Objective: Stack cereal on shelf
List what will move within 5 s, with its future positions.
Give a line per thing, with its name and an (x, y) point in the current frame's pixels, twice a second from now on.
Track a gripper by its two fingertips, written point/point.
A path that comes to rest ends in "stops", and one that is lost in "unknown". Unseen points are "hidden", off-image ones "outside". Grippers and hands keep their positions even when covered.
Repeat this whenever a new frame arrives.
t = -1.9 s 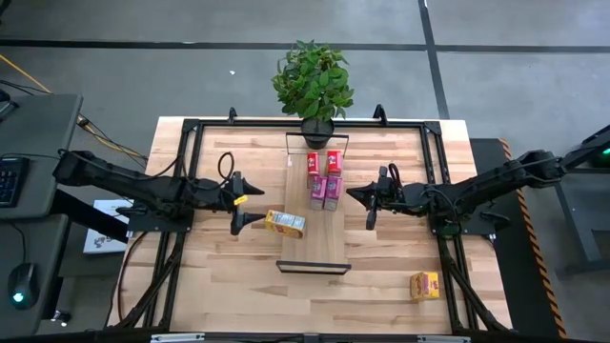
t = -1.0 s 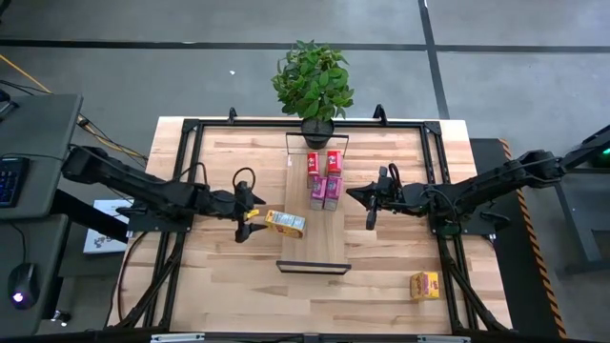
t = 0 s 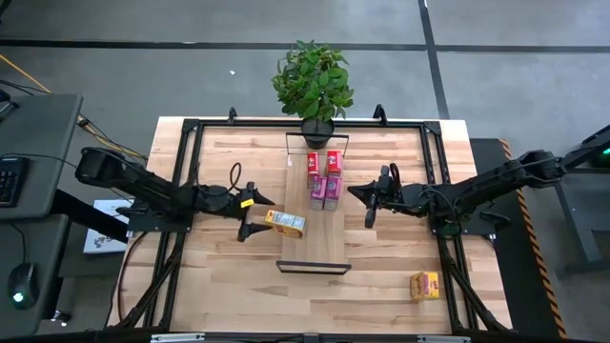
yellow cereal box: (285, 224) (285, 224) (285, 224) (285, 223) (290, 221) (296, 219) (300, 217) (302, 215) (312, 217) (338, 223) (337, 225)
robot's left gripper: (274, 206)/(272, 228) (280, 211)/(278, 233) (279, 216)/(277, 233) (278, 221)/(277, 230) (279, 222)/(278, 230) (287, 209)/(286, 219) (291, 214)/(291, 223) (294, 213)/(294, 222) (294, 211)/(293, 224) (278, 203)/(277, 217) (271, 202)/(270, 217)
robot's right gripper: (348, 188)/(348, 188) (348, 189)/(348, 189) (348, 189)/(348, 189) (348, 189)/(348, 189) (345, 199)/(346, 195) (332, 225)/(331, 200) (313, 227)/(313, 201) (307, 225)/(309, 202) (308, 222)/(308, 210) (338, 228)/(338, 218) (349, 227)/(348, 217)

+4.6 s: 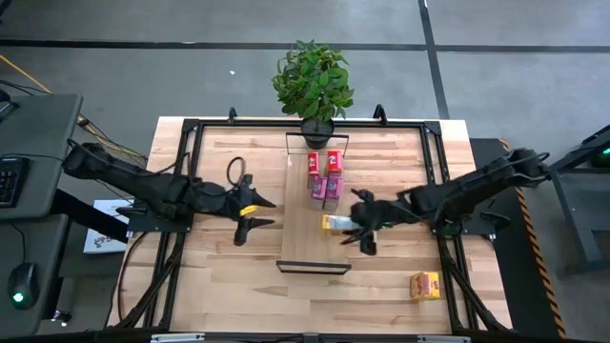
yellow cereal box: (343, 224) (335, 225) (328, 226) (320, 227) (320, 227) (323, 228) (329, 230) (334, 231) stops
robot's left gripper: (276, 206)/(275, 220) (271, 201)/(270, 215) (273, 195)/(274, 209) (274, 196)/(275, 210) (283, 211)/(285, 216) (306, 228)/(306, 228) (308, 227)/(308, 227) (307, 227)/(307, 227) (297, 215)/(297, 215) stops
robot's right gripper: (344, 233)/(344, 223) (343, 229)/(342, 219) (322, 235)/(323, 225) (322, 234)/(323, 225) (323, 234)/(323, 225) (323, 235)/(323, 225) (323, 239)/(324, 226) (325, 242)/(326, 226) (339, 238)/(340, 222) (354, 242)/(354, 234) (346, 246)/(346, 245)

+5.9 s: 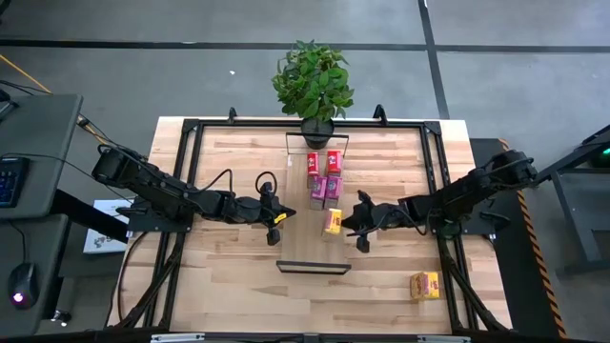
yellow cereal box: (333, 224) (327, 224) (321, 224) (318, 223) stops
robot's left gripper: (295, 213)/(295, 213) (295, 213)/(295, 213) (291, 210)/(291, 210) (286, 206)/(286, 206) (287, 207)/(287, 207) (287, 207)/(287, 207) (288, 207)/(288, 207) (284, 209)/(284, 210) (276, 212)/(276, 212) (274, 209)/(274, 209) (268, 199)/(268, 199)
robot's right gripper: (339, 224)/(339, 224) (338, 227)/(338, 227) (329, 233)/(329, 233) (322, 233)/(322, 233) (326, 227)/(326, 227) (325, 217)/(325, 217) (327, 215)/(327, 215) (330, 212)/(330, 212) (327, 192)/(327, 192) (343, 185)/(349, 175) (389, 231)/(404, 224)

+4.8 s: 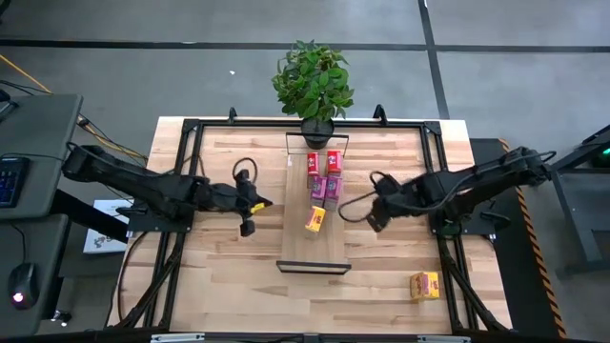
yellow cereal box: (424, 286) (424, 286) (424, 286) (424, 286) hidden hidden hidden (362, 227) (340, 234) (333, 232) (329, 231)
robot's left gripper: (272, 203)/(272, 203) (266, 197)/(266, 197) stops
robot's right gripper: (372, 211)/(385, 201) (411, 260)/(429, 258) (418, 273)/(437, 270) (421, 281)/(439, 278) (419, 280)/(438, 277) (417, 282)/(434, 280) (413, 275)/(419, 273) (367, 223)/(374, 219) (347, 230)/(351, 224) (341, 233)/(343, 226) (335, 229)/(339, 223)

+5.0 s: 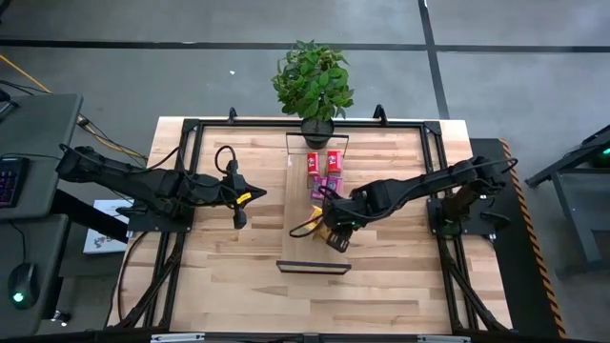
robot's left gripper: (266, 192)/(266, 192) (266, 192)/(266, 192) (266, 192)/(266, 192) (266, 192)/(266, 192) (266, 192)/(266, 192) (266, 192)/(266, 193) (266, 192)/(266, 192) (267, 194)/(267, 194) (280, 218)/(280, 218) (294, 220)/(294, 220) (296, 222)/(296, 222)
robot's right gripper: (335, 229)/(339, 223) (336, 228)/(339, 222) (336, 232)/(339, 226) (331, 227)/(339, 213) (334, 229)/(340, 212) (364, 227)/(367, 215) (347, 217)/(347, 217) (340, 227)/(340, 227) (340, 233)/(340, 233) (339, 240)/(339, 240) (339, 250)/(339, 250)

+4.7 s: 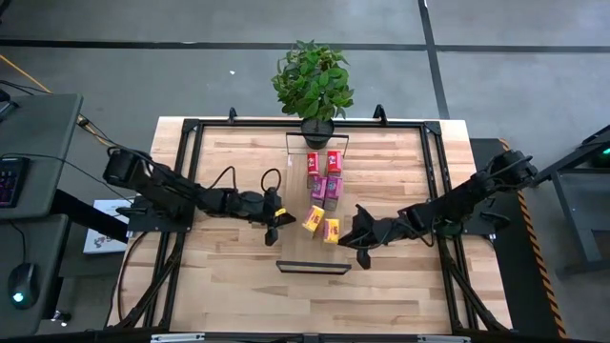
robot's left gripper: (294, 220)/(294, 220) (296, 222)/(296, 222) (296, 222)/(296, 222) (297, 224)/(297, 224) (298, 226)/(298, 227) (297, 231)/(297, 231) (273, 201)/(273, 201) (256, 198)/(256, 198) stops
robot's right gripper: (338, 242)/(338, 242) (339, 253)/(339, 253) (331, 252)/(331, 252) (330, 245)/(330, 245) (330, 239)/(330, 239) (331, 243)/(331, 243) (343, 240)/(343, 240) (349, 236)/(349, 236) (371, 219)/(371, 219) (371, 198)/(371, 198) (376, 201)/(376, 201)

